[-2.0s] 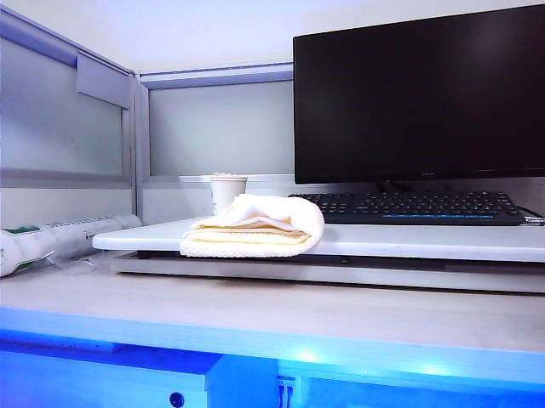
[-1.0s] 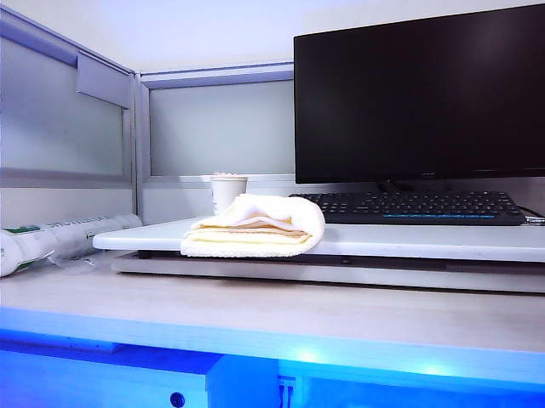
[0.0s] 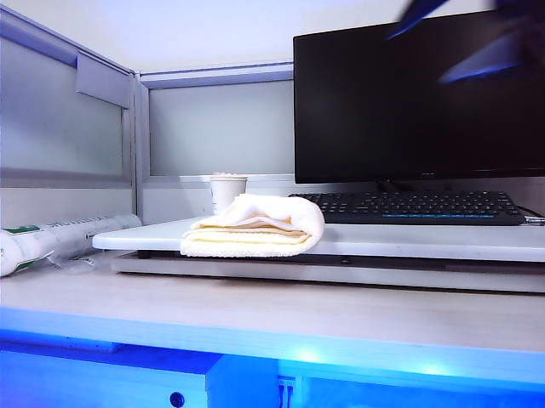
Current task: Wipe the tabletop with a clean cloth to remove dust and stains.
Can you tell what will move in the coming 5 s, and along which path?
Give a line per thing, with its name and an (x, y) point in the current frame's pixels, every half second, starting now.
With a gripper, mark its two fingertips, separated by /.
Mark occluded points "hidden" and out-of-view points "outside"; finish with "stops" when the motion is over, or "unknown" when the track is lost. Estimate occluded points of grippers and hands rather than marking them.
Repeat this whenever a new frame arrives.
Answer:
pale yellow folded cloth: (254, 227) (254, 227) (254, 227) (257, 225) (275, 224) (361, 221) (495, 223) (520, 224) (449, 223) (320, 220) (260, 221)
robot's right gripper: (392, 25)/(444, 74) (293, 138)/(338, 169) (269, 203)/(315, 228) (289, 228)/(292, 230) (313, 236)/(317, 237) (395, 236)/(400, 237) (543, 237)/outside outside (498, 232)/(503, 234) (349, 228)/(353, 230) (287, 228)/(291, 229)

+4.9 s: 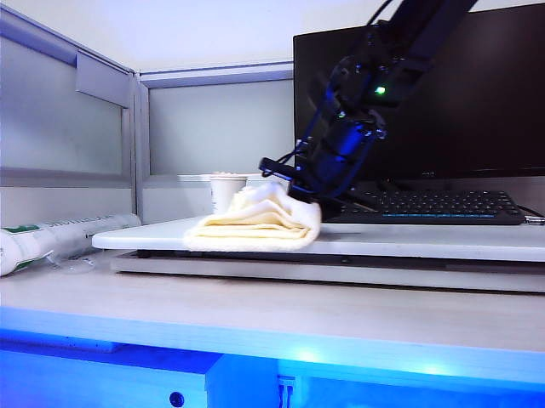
pale yellow folded cloth: (255, 221) (271, 222) (336, 218) (480, 220) (496, 223) (491, 224) (477, 224) stops
robot's right gripper: (289, 228)/(293, 229) (308, 231)/(311, 232) (367, 230)/(371, 231) (518, 233)/(523, 235) outside (495, 192)/outside (453, 113)/(504, 140) (425, 30)/(471, 63) outside outside outside

